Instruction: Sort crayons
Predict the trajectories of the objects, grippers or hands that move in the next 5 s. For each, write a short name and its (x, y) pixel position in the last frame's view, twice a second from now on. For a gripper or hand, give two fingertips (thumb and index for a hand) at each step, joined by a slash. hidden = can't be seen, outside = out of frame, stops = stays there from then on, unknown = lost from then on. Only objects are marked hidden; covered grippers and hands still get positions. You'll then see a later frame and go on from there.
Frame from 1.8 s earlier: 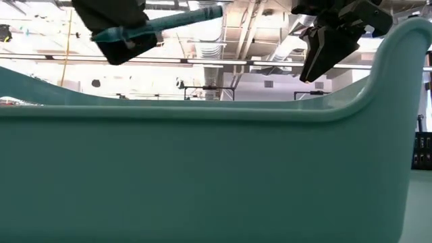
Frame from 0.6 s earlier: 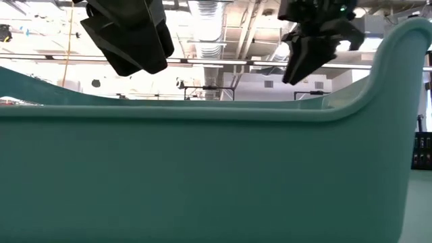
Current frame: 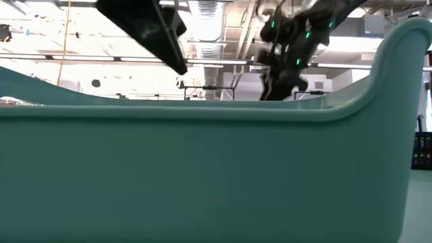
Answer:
teal plastic bin: (203, 159) (203, 159) (203, 159) (192, 150) (190, 136) stops
robot's left gripper: (186, 71)/(179, 65) (174, 74)/(171, 75) (173, 78)/(172, 80) (172, 78)/(170, 80) (170, 77)/(167, 79) (168, 78)/(165, 81) (153, 98)/(150, 102) (142, 71)/(142, 74) (122, 94)/(122, 97) (130, 94)/(130, 96) (132, 93)/(132, 95)
robot's right gripper: (260, 116)/(257, 114) (245, 140)/(243, 138) (251, 159)/(247, 158) (245, 160)/(241, 159) (249, 161)/(249, 161) (246, 144)/(246, 144) (230, 101)/(230, 101) (224, 95)/(224, 95) (209, 122)/(209, 122) (215, 128)/(212, 130) (237, 116)/(229, 118)

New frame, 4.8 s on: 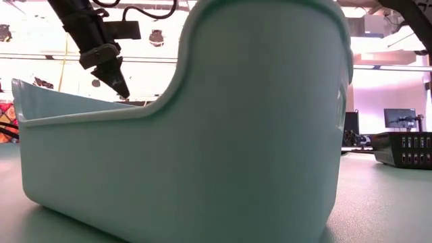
robot's left gripper: (131, 94)/(131, 96) (139, 90)/(139, 92) (139, 91)/(139, 92) (140, 91)/(140, 92) (139, 92)/(139, 92) (139, 92)/(139, 92) (138, 92)/(138, 92) (138, 91)/(138, 92) (143, 88)/(142, 89) (163, 83)/(163, 85) (185, 102)/(185, 102)
robot's right gripper: (222, 126)/(215, 129) (247, 109)/(242, 111) (257, 154)/(252, 156) (253, 162)/(249, 162) (255, 169)/(254, 169) (253, 161)/(253, 161) (241, 120)/(241, 120) (225, 111)/(225, 111) (222, 113)/(222, 113) (228, 144)/(227, 144) (255, 121)/(251, 118)

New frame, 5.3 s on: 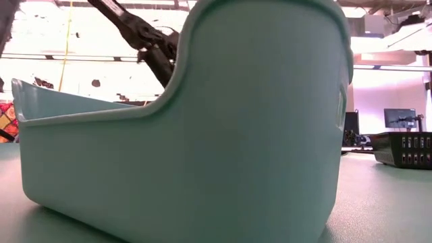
teal plastic bin: (189, 136) (189, 136) (188, 136) (188, 136) (188, 136) (188, 136) (188, 136) (188, 136) (188, 136) (186, 133) (183, 127)
human hand: outside (47, 34)/(27, 3) (88, 96)/(70, 14) (59, 107)/(41, 15) (65, 107)/(46, 15) outside outside outside outside outside outside
robot's left gripper: (195, 115)/(196, 115) (212, 132)/(212, 132) (216, 147)/(216, 147) (212, 148)/(212, 148) (212, 149)/(212, 150) (214, 144)/(214, 144) (206, 89)/(207, 88) (183, 56)/(184, 53) (168, 74)/(169, 72) (166, 71)/(166, 69) (168, 68)/(168, 66)
robot's right gripper: (283, 101)/(279, 98) (330, 80)/(323, 74) (356, 59)/(349, 52) (352, 53)/(345, 46) (352, 50)/(345, 43) (328, 57)/(323, 49) (268, 101)/(264, 97) (247, 115)/(245, 115) (241, 144)/(240, 142) (235, 158)/(233, 156) (237, 161)/(236, 160)

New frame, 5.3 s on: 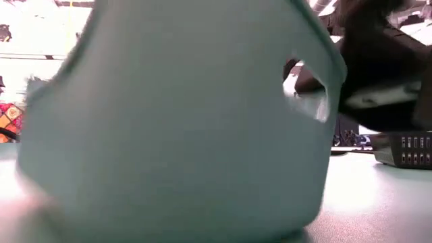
teal plastic bin: (181, 123) (176, 124) (174, 124) (174, 124) (174, 124) (174, 124) (174, 124) (174, 124) (174, 124) (193, 135) (216, 148)
pink pen: hidden hidden hidden (318, 78) (395, 115) (407, 126) hidden hidden hidden hidden hidden
robot's left gripper: (166, 69)/(166, 67) (164, 68)/(163, 66) (160, 73)/(158, 70) (149, 103)/(144, 103) (167, 94)/(163, 94) (177, 89)/(173, 88) (178, 88)/(174, 87) (147, 81)/(135, 73) (107, 130)/(89, 120) (78, 145)/(48, 127) (33, 88)/outside
robot's right gripper: (239, 161)/(238, 161) (243, 137)/(243, 137) (273, 97)/(273, 97) (330, 83)/(330, 83) (410, 116)/(410, 116) (424, 124)/(424, 124) outside/(424, 129) (412, 116)/(401, 115) (353, 101)/(344, 101) (345, 91)/(335, 91) (340, 89)/(330, 89)

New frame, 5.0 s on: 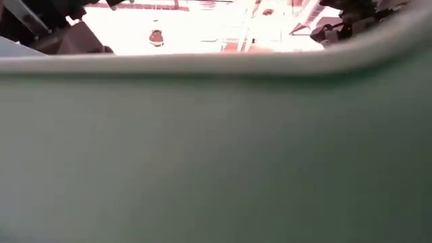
robot's left gripper: (33, 88)/outside outside (138, 95)/(125, 92) (151, 130)/(143, 131) (148, 135)/(140, 135) (144, 137)/(135, 137) (142, 138)/(133, 138) (142, 138)/(134, 138) stops
robot's right gripper: (340, 89)/(330, 89) (306, 106)/(300, 104) (274, 121)/(270, 119) (259, 144)/(255, 143) (253, 166)/(250, 165) (262, 174)/(261, 174) (260, 148)/(260, 148) (259, 115)/(259, 115) (278, 77)/(278, 77) outside outside

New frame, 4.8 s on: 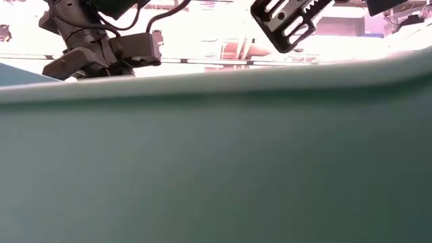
robot's left gripper: (144, 138)/(137, 139) (143, 138)/(136, 138) (140, 138)/(133, 139) (140, 138)/(133, 138) (140, 138)/(133, 138) (156, 128)/(151, 132) (164, 125)/(160, 129) (163, 127)/(159, 130) (163, 127)/(159, 131) (160, 129)/(156, 132) (159, 130)/(155, 133)
robot's right gripper: outside outside (272, 17)/(269, 27) (320, 37)/(291, 93) (286, 66)/(278, 70) (279, 117)/(272, 115) (260, 141)/(256, 140) (253, 161)/(248, 159) (252, 164)/(251, 164) (253, 157)/(253, 157) (250, 110)/(250, 111)

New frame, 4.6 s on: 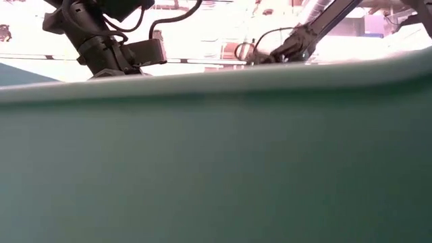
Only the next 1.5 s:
robot's left gripper: (159, 130)/(155, 133) (159, 130)/(155, 133) (149, 135)/(145, 139) (133, 140)/(130, 144)
robot's right gripper: (252, 148)/(252, 148) (250, 102)/(250, 102) (263, 72)/(263, 72) (249, 2)/(249, 2)

